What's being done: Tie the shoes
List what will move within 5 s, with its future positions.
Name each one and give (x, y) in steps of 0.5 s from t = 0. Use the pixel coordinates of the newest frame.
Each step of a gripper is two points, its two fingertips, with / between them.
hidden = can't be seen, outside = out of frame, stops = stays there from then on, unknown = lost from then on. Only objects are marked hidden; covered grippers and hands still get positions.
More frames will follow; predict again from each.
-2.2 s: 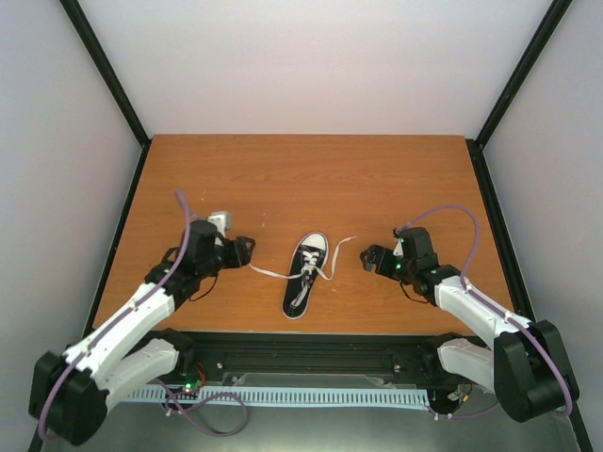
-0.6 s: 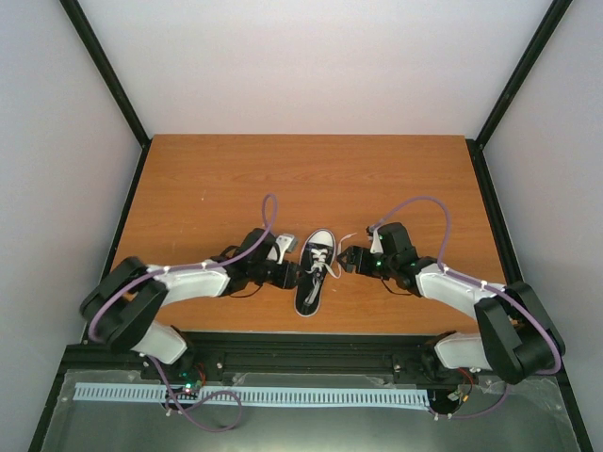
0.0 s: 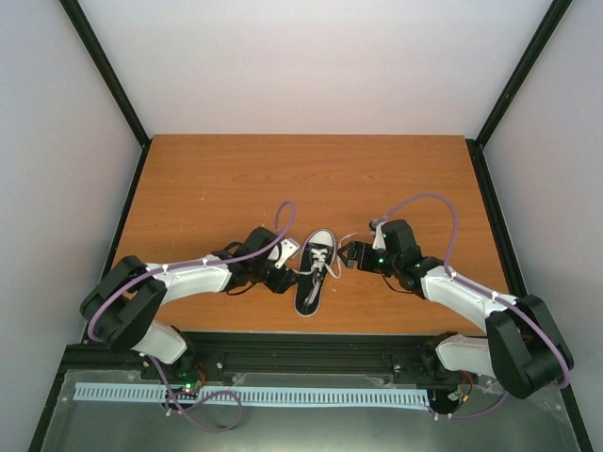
robot's left gripper: (285, 269)/(298, 281) (286, 267)/(296, 277) (288, 264)/(298, 274) (294, 267)/(298, 271) (296, 263)/(297, 264) (300, 265)/(301, 265) stops
robot's right gripper: (338, 252)/(362, 256) (339, 252)/(363, 257) (337, 256)/(361, 261) (337, 259)/(361, 264) (341, 254)/(364, 259) (335, 253)/(348, 255) (335, 251)/(350, 253) (338, 254)/(351, 256) (336, 252)/(342, 252) (362, 255)/(362, 255) (295, 227)/(302, 228)

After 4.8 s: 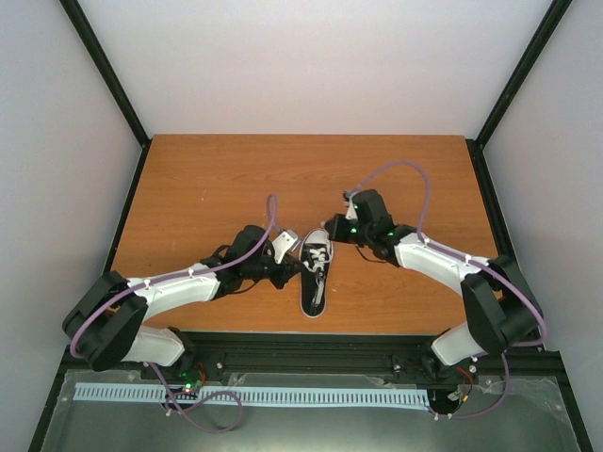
white shoelace: (318, 255) (314, 256) (310, 258) (310, 258) (309, 259) (310, 259) (310, 259) (310, 260) (308, 260) (305, 262) (302, 266)
robot's left gripper: (305, 267)/(305, 267) (305, 267)/(305, 267) (307, 268)/(308, 269) (308, 270)/(308, 270) (300, 265)/(308, 270) (284, 248)/(298, 255) (281, 251)/(297, 260) (281, 247)/(296, 257) (284, 245)/(298, 255) (292, 245)/(293, 246) (284, 245)/(284, 245)
robot's right gripper: (325, 226)/(325, 226) (317, 234)/(337, 238) (308, 262)/(317, 257) (304, 266)/(310, 263) (308, 266)/(308, 266) (310, 267)/(310, 266) (310, 266)/(310, 266) (309, 268)/(309, 268) (309, 269)/(309, 269) (309, 269)/(309, 269) (311, 263)/(311, 262)

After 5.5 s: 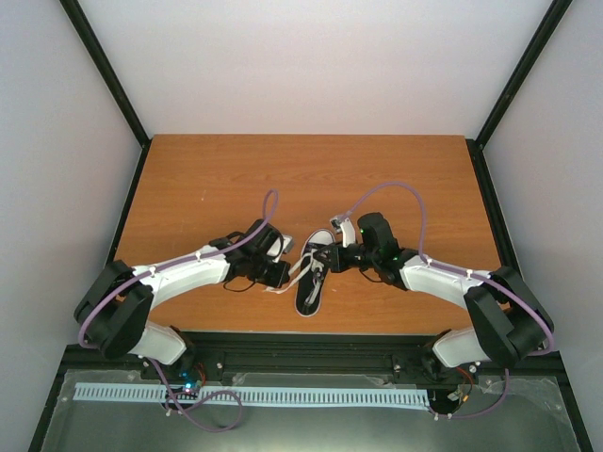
white shoelace: (299, 271) (303, 273) (311, 282) (313, 281) (312, 281) (312, 281) (312, 280) (313, 275) stops
robot's left gripper: (288, 280)/(288, 280) (310, 291)/(311, 291) (321, 293)/(333, 296) (298, 263)/(308, 269) (307, 253)/(315, 258) (311, 254)/(318, 259) (315, 256)/(316, 257) stops
robot's right gripper: (314, 255)/(314, 255) (314, 254)/(315, 254) (315, 254)/(315, 254) (312, 253)/(312, 253) (312, 251)/(312, 251) (312, 251)/(312, 251) (312, 250)/(312, 250) (317, 252)/(337, 246) (326, 289)/(336, 286) (321, 291)/(327, 289) (324, 286)/(325, 286)

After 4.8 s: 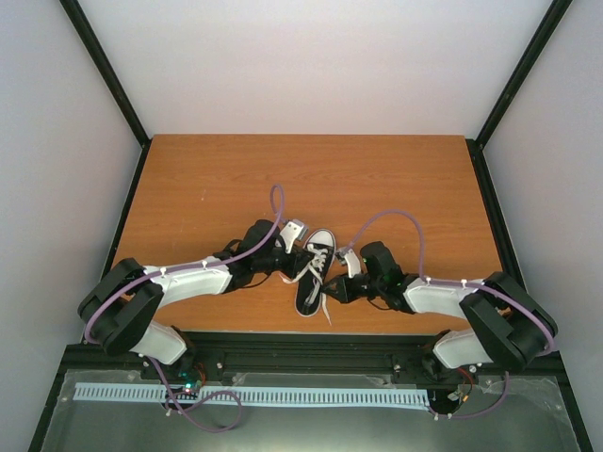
robot's left gripper: (312, 255)/(313, 255) (312, 258)/(312, 258) (314, 260)/(315, 260) (308, 270)/(308, 271) (308, 272)/(308, 272) (311, 267)/(311, 267) (308, 272)/(308, 272) (304, 281)/(304, 282) (287, 289)/(297, 294) (281, 268)/(293, 271) (293, 272)/(302, 274)
robot's right gripper: (321, 289)/(323, 288) (327, 270)/(327, 270) (320, 271)/(321, 271) (320, 275)/(320, 275) (312, 289)/(312, 289) (306, 292)/(307, 292) (315, 283)/(315, 283) (318, 276)/(318, 276) stops

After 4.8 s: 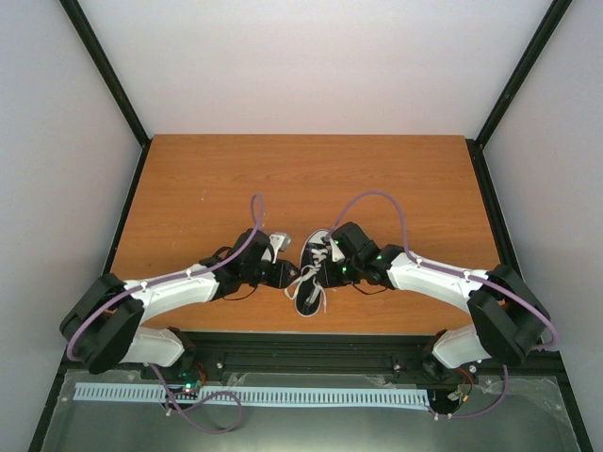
robot's left gripper: (290, 271)/(300, 273) (299, 267)/(305, 268) (301, 270)/(305, 271) (305, 261)/(305, 261) (305, 261)/(305, 261) (304, 262)/(304, 262) (305, 262)/(306, 262) (300, 270)/(306, 271) (289, 260)/(298, 260) (300, 265)/(307, 266) (301, 263)/(308, 264)
robot's right gripper: (317, 277)/(317, 277) (316, 278)/(317, 278) (316, 278)/(317, 278) (320, 272)/(320, 272) (311, 266)/(311, 266) stops

